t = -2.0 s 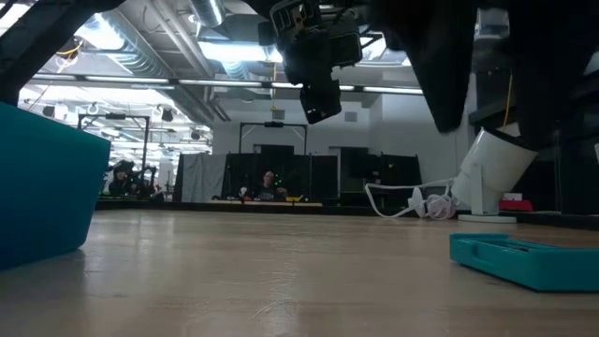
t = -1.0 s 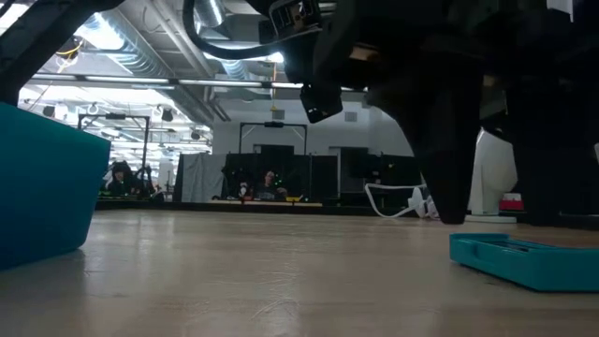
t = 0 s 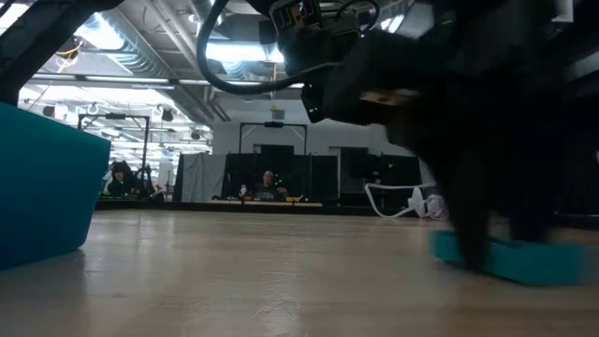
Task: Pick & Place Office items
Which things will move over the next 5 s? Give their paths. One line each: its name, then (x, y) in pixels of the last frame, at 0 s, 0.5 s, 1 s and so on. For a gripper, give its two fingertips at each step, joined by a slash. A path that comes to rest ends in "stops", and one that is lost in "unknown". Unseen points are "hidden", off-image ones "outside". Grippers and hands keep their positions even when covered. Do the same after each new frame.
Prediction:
small teal case: (509, 257) (540, 135) hidden hidden hidden hidden hidden hidden hidden hidden hidden
robot's left gripper: (337, 110)/(332, 89) (337, 110)/(332, 89) (338, 110)/(333, 89) (339, 110)/(333, 89) (358, 100)/(353, 78) outside outside outside outside outside outside
robot's right gripper: (461, 282)/(502, 283) (413, 131)/(437, 138) outside outside outside outside outside outside outside outside outside

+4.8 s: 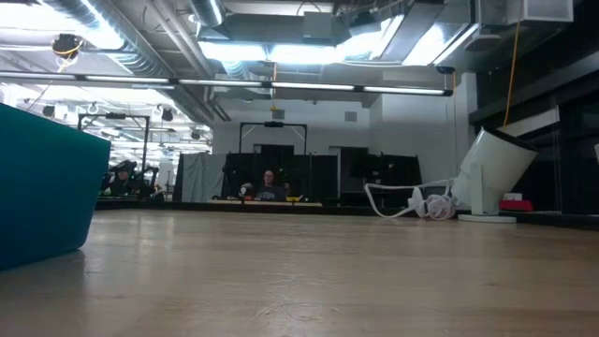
robot's left gripper: outside outside (154, 27)/(138, 3) (156, 55)/(142, 34) (154, 76)/(142, 55) (143, 66)/(126, 43) (135, 61)/(115, 36) stops
robot's right gripper: outside outside/(475, 19) (486, 74)/(473, 109) (486, 110)/(473, 132) (490, 111)/(473, 125) (477, 65)/(468, 88) (475, 68)/(468, 91) (486, 60)/(472, 85) (509, 50)/(481, 75) (515, 46)/(484, 72) (515, 46)/(484, 72)

